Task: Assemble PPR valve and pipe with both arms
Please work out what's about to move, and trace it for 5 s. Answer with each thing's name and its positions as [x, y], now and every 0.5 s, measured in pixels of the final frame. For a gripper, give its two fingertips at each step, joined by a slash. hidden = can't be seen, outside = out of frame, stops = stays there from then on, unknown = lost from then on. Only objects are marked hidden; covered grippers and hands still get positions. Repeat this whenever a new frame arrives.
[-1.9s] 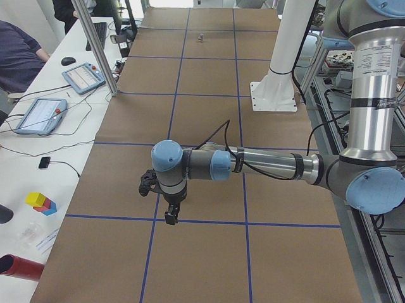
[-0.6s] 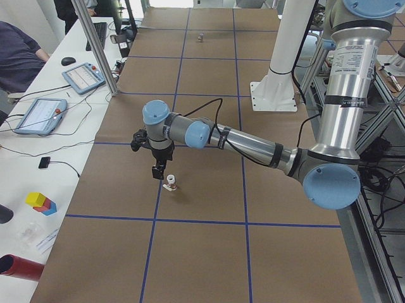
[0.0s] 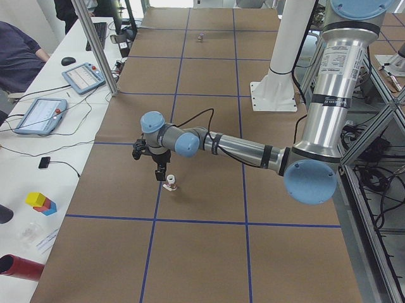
white and brass PPR valve: [170, 183] [170, 183] [170, 183] [170, 183] [170, 181] [168, 159] [168, 134] [177, 93] [182, 84] [185, 87] [188, 89]
robot's left gripper: [164, 180]/[168, 163] [167, 185]/[170, 168] [169, 186]/[172, 170] [170, 189]/[173, 173] [171, 186]/[173, 177] [169, 175]/[171, 167] [169, 132]/[171, 126] [180, 87]/[181, 83] [181, 86]/[182, 82] [187, 88]/[187, 84] [189, 89]/[190, 85]

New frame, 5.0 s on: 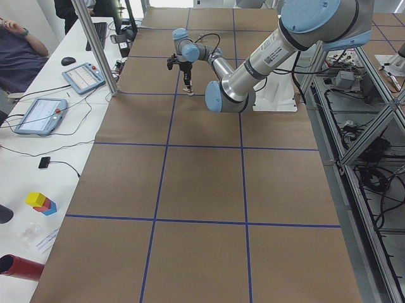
robot's left gripper: [189, 89]/[190, 85] [191, 90]/[192, 85] [190, 88]/[191, 79] [181, 83]/[183, 73] [180, 98]/[183, 87] [181, 99]/[184, 88] [181, 98]/[184, 87] [182, 98]/[185, 86] [182, 98]/[185, 86] [182, 98]/[185, 87] [182, 103]/[187, 92]
robot's right gripper: [199, 5]/[199, 0] [199, 5]/[199, 0] [198, 5]/[198, 0] [197, 9]/[196, 4] [197, 26]/[196, 21] [201, 35]/[199, 29] [204, 40]/[201, 34] [204, 41]/[202, 36] [203, 40]/[202, 38] [199, 37]/[199, 36] [184, 35]/[184, 34]

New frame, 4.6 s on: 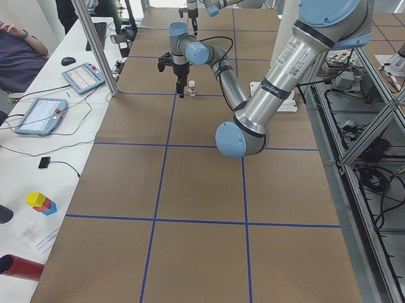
robot's left gripper: [182, 98]/[185, 87] [181, 107]/[187, 96] [174, 124]/[183, 113] stops
robot's right gripper: [197, 37]/[196, 35] [182, 37]/[182, 35] [180, 56]/[181, 54] [186, 70]/[188, 68] [188, 77]/[189, 74] [189, 79]/[190, 76] stops

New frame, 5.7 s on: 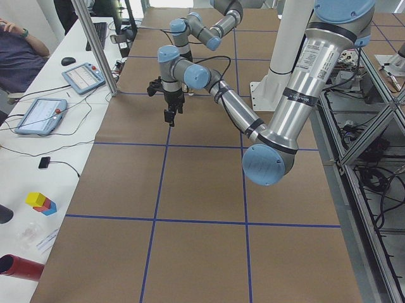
robot's left gripper: [172, 126]/[180, 114] [172, 126]/[180, 114] [172, 127]/[180, 115] [171, 126]/[179, 114] [171, 126]/[179, 114] [171, 126]/[179, 114] [162, 138]/[171, 125] [143, 180]/[156, 162] [148, 207]/[162, 187] [157, 222]/[167, 200] [166, 228]/[175, 206]
robot's right gripper: [191, 82]/[192, 79] [191, 82]/[192, 79] [191, 82]/[192, 79] [191, 83]/[193, 78] [189, 82]/[193, 74] [184, 66]/[188, 59] [184, 31]/[185, 25] [190, 8]/[187, 3] [198, 2]/outside [204, 3]/outside [207, 4]/outside

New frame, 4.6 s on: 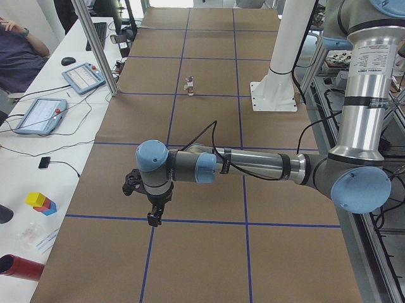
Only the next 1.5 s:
robot's left gripper: [159, 223]/[168, 201] [167, 229]/[176, 207] stops

